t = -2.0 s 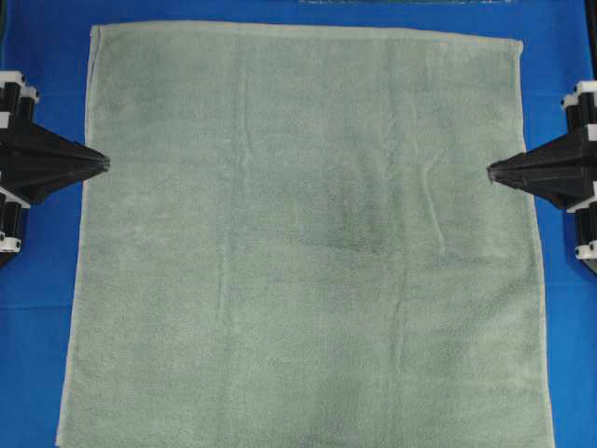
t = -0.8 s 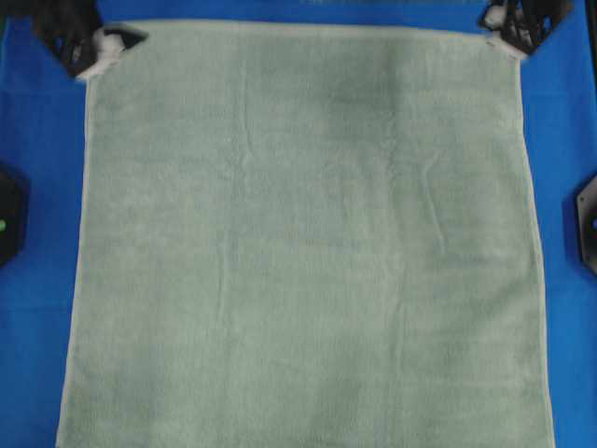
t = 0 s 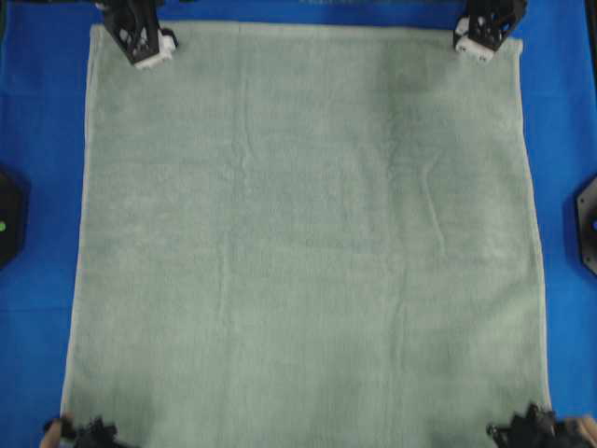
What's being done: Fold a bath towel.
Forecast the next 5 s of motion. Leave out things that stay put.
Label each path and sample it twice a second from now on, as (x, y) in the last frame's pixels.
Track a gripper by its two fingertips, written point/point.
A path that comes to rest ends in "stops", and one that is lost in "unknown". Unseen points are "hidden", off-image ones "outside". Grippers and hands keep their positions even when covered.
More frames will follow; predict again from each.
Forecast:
green bath towel: (305, 240) (305, 240) (305, 241) (305, 255) (305, 303) (304, 324) (304, 339) stops
robot's left gripper: outside/(178, 50) (171, 29)/(176, 47) (153, 22)/(156, 31) (125, 70)/(128, 79) (123, 269)/(125, 279) (137, 398)/(137, 408) (134, 446)/outside (138, 437)/outside (120, 392)/outside (94, 253)/(106, 314) (95, 199)/(110, 255)
robot's right gripper: (453, 46)/(470, 6) (456, 46)/(462, 30) (458, 32)/(465, 14) (465, 87)/(472, 69) (484, 299)/(488, 278) (499, 418)/(503, 395) outside outside outside/(523, 411) (507, 319)/(532, 268) (495, 258)/(520, 211)

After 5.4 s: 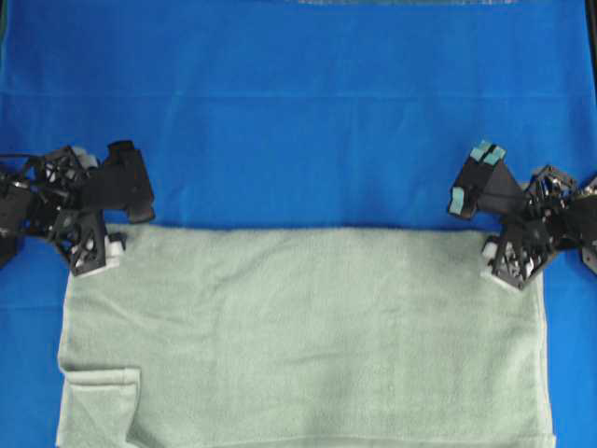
green bath towel: (304, 339) (304, 338) (300, 315) (295, 238) (321, 207) (347, 177) (394, 220) (390, 254) (328, 236) (325, 233) (324, 233)
robot's left gripper: (113, 190)/(128, 241) (130, 218)/(132, 226) (111, 180)/(115, 188) (62, 179)/(66, 189) (143, 300)/(145, 312) (193, 347)/(194, 361) outside (188, 354)/(191, 366) (115, 276)/(119, 285) (97, 242)/(121, 292) (80, 223)/(106, 278)
robot's right gripper: (479, 258)/(501, 215) (484, 248)/(494, 230) (484, 211)/(495, 190) (510, 140)/(525, 114) outside outside outside (479, 2)/outside outside (388, 6)/outside (488, 67)/(526, 20)

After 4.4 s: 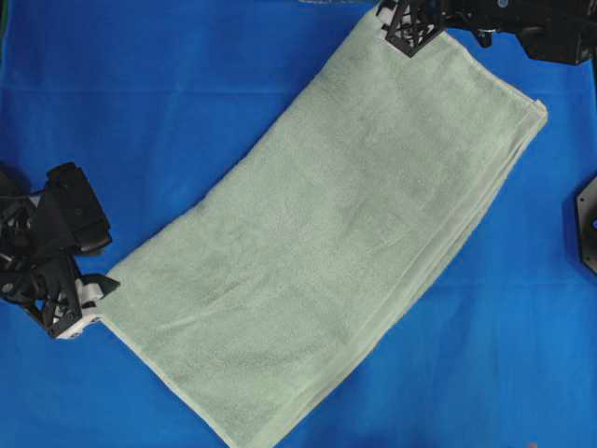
green bath towel: (326, 233) (325, 233) (324, 232) (324, 232) (325, 232) (327, 233) (317, 241) (305, 250) (293, 259) (283, 267) (283, 267)
robot's left gripper: (101, 249)/(120, 287) (80, 225)/(107, 280) (87, 218)/(112, 274) (89, 219)/(114, 275) (89, 219)/(114, 275) (89, 220)/(115, 275) (94, 223)/(118, 279) (95, 223)/(119, 279) (94, 223)/(119, 279) (101, 224)/(119, 284) (169, 310)/(130, 371)
robot's right gripper: (378, 5)/outside (480, 53)/(518, 6) (473, 70)/(509, 25) (464, 80)/(496, 41) (473, 82)/(489, 65) (475, 89)/(492, 72) (394, 163)/(407, 141) (319, 252)/(327, 226) (314, 265)/(325, 234) (325, 280)/(340, 221) (380, 198)/(405, 146)

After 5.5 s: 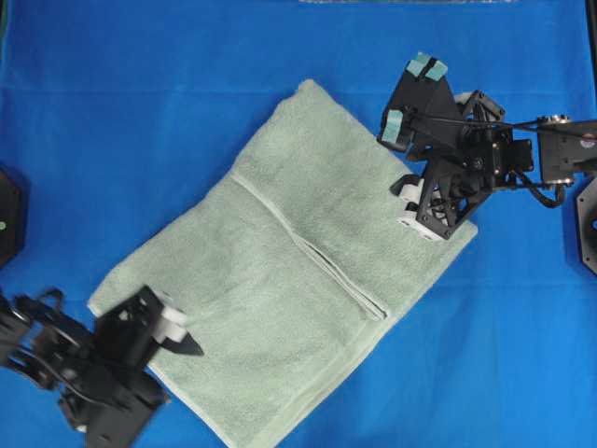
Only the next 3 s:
green bath towel: (283, 267) (283, 267) (283, 265) (289, 253) (329, 219) (347, 207) (347, 212)
robot's left gripper: (206, 346)/(165, 400) (214, 361)/(177, 406) (207, 366)/(198, 376) (200, 324)/(190, 334) (345, 192)/(333, 199) (402, 177)/(391, 186) (424, 142)/(395, 201)
robot's right gripper: (384, 197)/(409, 145) (386, 198)/(411, 146) (385, 199)/(410, 147) (411, 194)/(436, 141) (439, 187)/(463, 133) (452, 182)/(476, 127) (457, 178)/(481, 122)

